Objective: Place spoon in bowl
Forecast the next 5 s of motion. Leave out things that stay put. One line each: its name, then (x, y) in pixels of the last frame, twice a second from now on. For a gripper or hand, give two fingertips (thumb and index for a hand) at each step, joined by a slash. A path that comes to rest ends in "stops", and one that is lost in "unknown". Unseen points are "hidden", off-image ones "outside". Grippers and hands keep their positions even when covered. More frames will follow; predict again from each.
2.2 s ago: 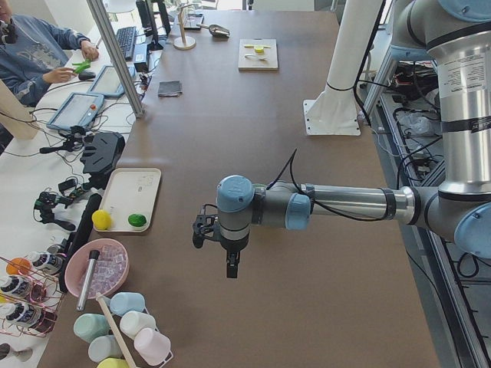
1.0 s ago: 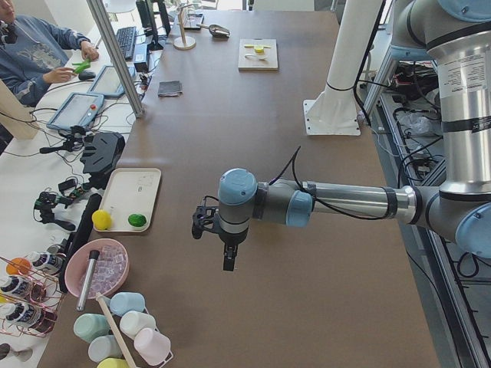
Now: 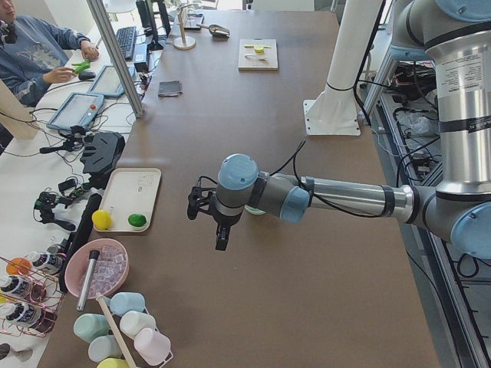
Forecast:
light green bowl: (257, 202) (257, 202) (257, 202) (257, 202) (257, 202) (255, 195) (252, 171) (252, 139) (255, 128) (259, 117) (262, 109)
robot's left gripper: (219, 246)/(224, 220) (228, 213)/(231, 190) (243, 209)/(246, 190) (250, 218)/(253, 201) (252, 217)/(255, 205) (253, 211)/(253, 209) (250, 184)/(251, 184) (253, 146)/(253, 146) (261, 123)/(261, 122) (264, 119)/(264, 118) (264, 119)/(264, 118)
robot's right gripper: (251, 11)/(249, 6) (250, 11)/(249, 6) (251, 11)/(249, 6) (251, 12)/(250, 7) (251, 12)/(250, 7) (251, 13)/(249, 9) (252, 21)/(251, 17) (256, 31)/(255, 26) (258, 41)/(258, 35) (254, 52)/(255, 46) (254, 55)/(256, 49)

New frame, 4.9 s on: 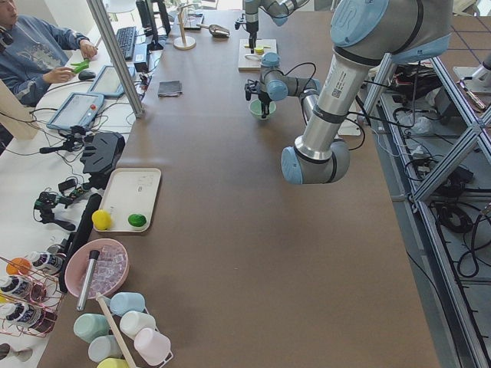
white spoon: (256, 57) (256, 57) (256, 57) (256, 57) (256, 57) (255, 56) (255, 65) (256, 80) (260, 91) (263, 101) (261, 105)
robot's left gripper: (264, 119)/(264, 118) (264, 119)/(264, 118) (264, 119)/(264, 118) (263, 116)/(263, 110) (259, 118)/(258, 104) (247, 134)/(249, 118) (234, 166)/(241, 149) (220, 201)/(231, 182) (218, 208)/(229, 188) (220, 207)/(231, 188) (223, 210)/(233, 190)
robot's right gripper: (254, 54)/(256, 49) (253, 57)/(255, 51) (255, 58)/(256, 54) (255, 59)/(257, 55) (256, 58)/(257, 56) (255, 57)/(255, 57) (250, 64)/(250, 63) (254, 84)/(254, 84) (262, 99)/(262, 99) (260, 102)/(260, 102) (258, 103)/(259, 102)

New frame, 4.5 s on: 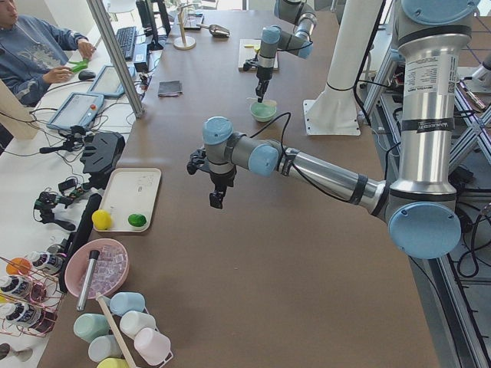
white spoon: (263, 101) (261, 105) (259, 108) stops
green-handled tool: (79, 66) (79, 66) (79, 65) (79, 65) (78, 65) (77, 63) (73, 60) (69, 57) (68, 56) stops
hand on the left: (70, 67)/(73, 73) (70, 67)/(73, 73) (69, 67)/(72, 72) (69, 67)/(72, 72) (68, 66)/(72, 71) (68, 66)/(72, 71) (67, 65)/(70, 69) (65, 63)/(68, 67) (65, 61)/(68, 65) (65, 59)/(68, 64) (64, 57)/(68, 62)
hand on the right: (81, 54)/(87, 58) (81, 55)/(87, 59) (81, 55)/(87, 59) (81, 55)/(86, 59) (80, 54)/(85, 58) (79, 52)/(84, 57) (75, 50)/(81, 53) (70, 48)/(78, 49) (69, 49)/(76, 50) stops
robot's left gripper: (220, 207)/(230, 188) (223, 210)/(233, 190) (221, 210)/(231, 190) (212, 221)/(222, 200) (206, 249)/(218, 224) (211, 257)/(223, 232) (212, 256)/(222, 230) (211, 254)/(221, 228) (220, 256)/(229, 229) stops
robot's right gripper: (260, 102)/(260, 102) (258, 103)/(259, 102) (254, 97)/(259, 92) (245, 59)/(249, 53) (240, 25)/(240, 19) (243, 12)/(242, 7) (243, 7)/(242, 2) (244, 8)/(243, 3) (246, 10)/(245, 4) stops

